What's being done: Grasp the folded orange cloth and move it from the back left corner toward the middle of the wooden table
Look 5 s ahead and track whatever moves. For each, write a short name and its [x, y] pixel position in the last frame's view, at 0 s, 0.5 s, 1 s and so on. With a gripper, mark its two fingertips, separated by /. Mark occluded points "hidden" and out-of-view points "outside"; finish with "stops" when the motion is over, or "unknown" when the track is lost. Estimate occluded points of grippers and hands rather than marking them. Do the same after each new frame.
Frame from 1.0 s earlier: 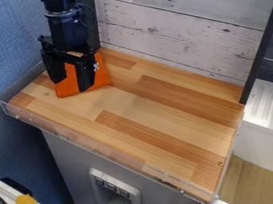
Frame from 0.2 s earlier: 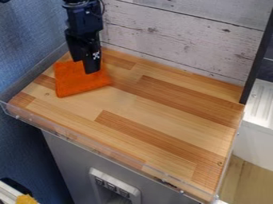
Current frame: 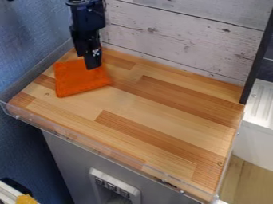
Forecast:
folded orange cloth: [81, 75] [81, 75] [81, 75] [81, 75] [81, 75] [81, 75] [81, 75] [81, 75] [81, 75] [82, 75] [96, 91]
black robot gripper: [84, 55]/[94, 68] [91, 50]/[95, 62] [92, 48]/[95, 60] [92, 46]/[93, 58] [89, 47]/[87, 60] [87, 55]/[84, 66] [86, 65]/[85, 75] [86, 67]/[86, 75] [86, 66]/[86, 72] [88, 68]/[88, 74] [101, 87]/[105, 85]

